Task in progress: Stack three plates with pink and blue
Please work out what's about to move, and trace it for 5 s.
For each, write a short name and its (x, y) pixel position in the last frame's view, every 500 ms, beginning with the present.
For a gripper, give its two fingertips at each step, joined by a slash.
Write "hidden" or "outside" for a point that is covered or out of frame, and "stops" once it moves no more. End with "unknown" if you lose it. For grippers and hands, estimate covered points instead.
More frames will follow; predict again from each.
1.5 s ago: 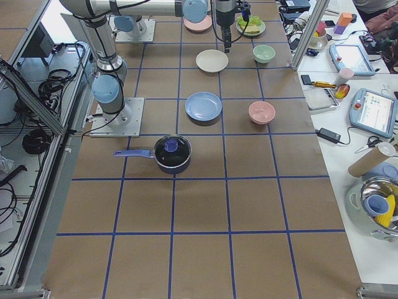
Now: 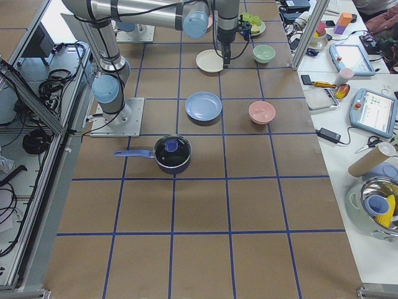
blue plate: (203, 106) (203, 106) (203, 106) (203, 106) (207, 104) (212, 102) (220, 99) (225, 95) (225, 92) (225, 87) (222, 77)
pink plate: (198, 22) (198, 22) (198, 22) (198, 22) (203, 23) (210, 24) (215, 33) (218, 42) hidden hidden hidden
right gripper: (225, 68)/(225, 64) (216, 101)/(216, 97) (210, 123)/(210, 118) (207, 123)/(207, 120) (209, 121)/(209, 118) (213, 117)/(213, 115) (221, 113)/(221, 111) (227, 109)/(227, 107) (227, 105)/(227, 103) (226, 100)/(226, 99) (222, 89)/(222, 87)
left gripper: outside outside (199, 31)/(199, 29) (199, 32)/(199, 30) (203, 33)/(203, 31) (210, 34)/(210, 32) (216, 43)/(216, 41) (217, 55)/(217, 53) (215, 63)/(215, 61) (218, 57)/(218, 54) outside

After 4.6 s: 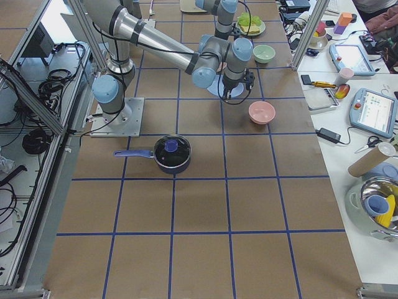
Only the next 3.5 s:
blue plate: (225, 86) (221, 74) (217, 61) (214, 57) stops
right gripper: (226, 99)/(226, 97) (220, 85)/(220, 83) (215, 71)/(215, 69) (214, 68)/(213, 65) (218, 72)/(217, 69) (231, 72)/(231, 69) (225, 60)/(225, 56) (222, 53)/(222, 50)

